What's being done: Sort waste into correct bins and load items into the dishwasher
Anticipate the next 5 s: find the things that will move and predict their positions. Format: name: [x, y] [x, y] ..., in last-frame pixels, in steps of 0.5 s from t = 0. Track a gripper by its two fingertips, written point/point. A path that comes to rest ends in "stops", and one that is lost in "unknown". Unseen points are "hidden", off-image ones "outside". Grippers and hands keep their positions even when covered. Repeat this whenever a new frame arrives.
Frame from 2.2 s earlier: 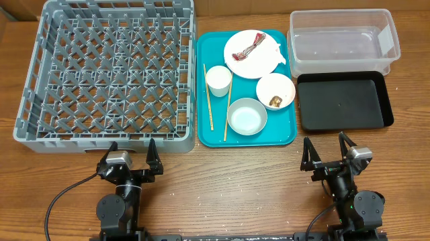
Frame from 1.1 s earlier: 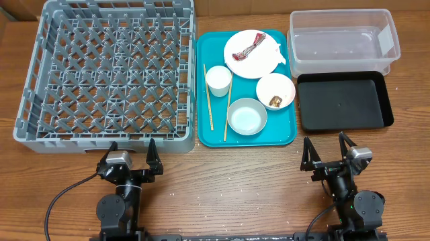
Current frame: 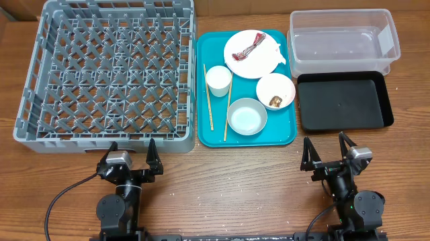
red snack wrapper: [249, 48] [249, 48] [249, 48] [249, 48] [249, 48] [249, 48] [249, 48] [249, 50] [254, 53] [281, 47] [312, 39]
crumpled white napkin: [261, 55] [261, 55] [261, 55] [261, 55] [261, 55] [261, 55] [261, 55] [261, 56] [262, 56] [285, 53] [313, 49]
robot's right gripper: [306, 138]/[339, 133] [307, 137]/[341, 127] [308, 97]/[345, 87] [262, 42]/[294, 39] [246, 25]/[272, 27] [243, 37]/[270, 49] [248, 42]/[274, 55] [250, 50]/[272, 61] [260, 60]/[260, 60] [281, 6]/[281, 6] [348, 15]/[350, 18]

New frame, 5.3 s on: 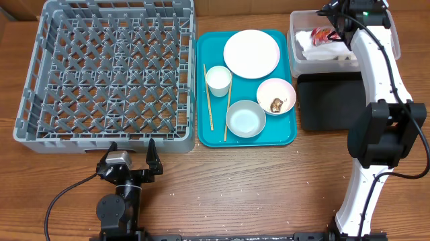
pale pink bowl: [276, 96] [276, 96] [276, 96] [276, 96] [277, 97] [287, 91] [306, 79] [316, 81] [328, 89] [324, 87] [324, 86]
brown food scrap: [276, 105] [276, 105] [276, 105] [276, 105] [278, 106] [290, 99] [310, 86] [320, 88] [333, 96] [331, 98] [344, 115]
white rice: [275, 100] [275, 100] [275, 100] [275, 100] [275, 101] [286, 94] [305, 82] [315, 83] [329, 91] [329, 94] [327, 108]
robot's right gripper: [335, 9]/[354, 35] [311, 8]/[342, 29] [256, 71]/[276, 73] [250, 90]/[268, 91] [257, 98]/[258, 98] [261, 83]/[261, 83] [292, 70]/[292, 70] [297, 72]/[297, 72] [317, 78]/[317, 79] [315, 80]/[315, 80] [328, 81]/[328, 81]

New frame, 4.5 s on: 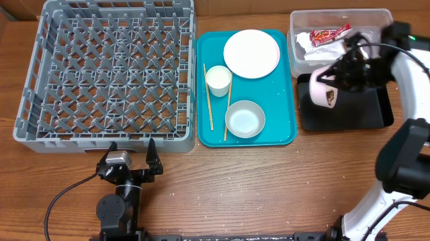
pale pink bowl: [323, 87] [324, 86] [346, 82] [344, 82] [331, 87] [337, 70] [338, 67] [304, 78] [276, 88] stops
brown food scrap: [330, 98] [345, 116] [345, 116] [345, 116] [345, 116] [345, 116] [345, 116] hidden hidden hidden hidden
white rice: [329, 94] [327, 109] [333, 106] stops
robot's right gripper: [317, 80]/[317, 80] [328, 80]/[328, 80] [355, 74]/[355, 75] [352, 74]/[352, 74] [325, 77]/[325, 77] [348, 57]/[348, 57] [347, 50]/[347, 50] [253, 64]/[253, 64] [259, 86]/[260, 86] [253, 85]/[264, 86] [252, 117]/[260, 119]

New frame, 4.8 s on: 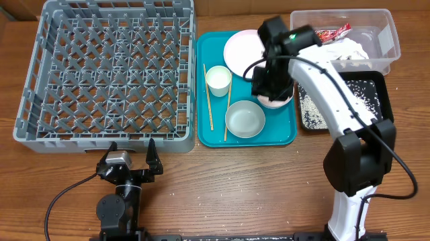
light grey bowl: [245, 119] [247, 120] [255, 124] stops
robot's right gripper: [254, 97]/[268, 100] [255, 124]/[262, 126] [262, 126]/[270, 128] [266, 120]/[275, 122] [245, 116]/[255, 118] [232, 122]/[243, 123] [232, 119]/[243, 120] [231, 113]/[240, 116] [221, 92]/[230, 96] [231, 81]/[240, 86] [232, 86]/[235, 88]

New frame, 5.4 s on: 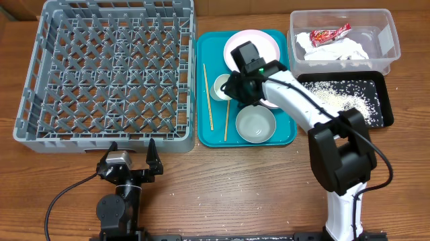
white cup: [224, 88] [254, 59] [254, 59] [237, 68] [205, 96] [200, 94] [200, 95] [199, 89] [193, 68] [175, 49] [162, 82]
robot's left gripper: [117, 144]/[151, 140] [125, 138]/[159, 138] [162, 82]/[183, 82] [193, 107]/[192, 79] [195, 105]/[193, 85] [196, 106]/[193, 89] [199, 107]/[196, 91] [198, 103]/[196, 94] [189, 71]/[188, 69] [169, 49]/[172, 38] [143, 91]/[161, 83]
robot's right gripper: [235, 94]/[235, 94] [277, 61]/[277, 61] [267, 69]/[267, 69] [247, 75]/[247, 75] [214, 99]/[214, 99] [208, 98]/[208, 98] [207, 100]/[207, 100] [206, 101]/[209, 104] [238, 92]/[253, 107] [255, 103]/[279, 115] [265, 109]/[293, 120]

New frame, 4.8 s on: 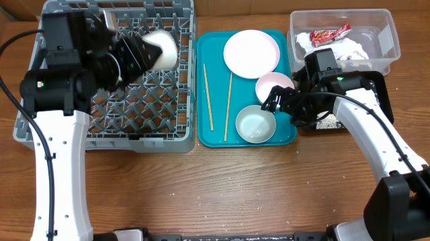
light grey bowl: [255, 124] [255, 124] [255, 124] [255, 124] [255, 124] [248, 109] [213, 35] [168, 16] [148, 8] [153, 7] [152, 7]
white cup: [159, 51] [166, 113] [169, 118] [171, 120] hidden hidden [171, 120] stops
robot's left gripper: [144, 63]/[157, 51] [155, 117]/[174, 113] [154, 119]/[180, 115] [172, 89]/[203, 87] [228, 100]/[252, 105] [242, 117]/[242, 117] [201, 54]/[201, 54] [140, 21]/[140, 21] [147, 17]/[147, 17] stops
robot's right gripper: [263, 108]/[289, 120] [266, 110]/[294, 121] [266, 110]/[294, 122] [279, 91]/[307, 105] [325, 86]/[357, 105] stops

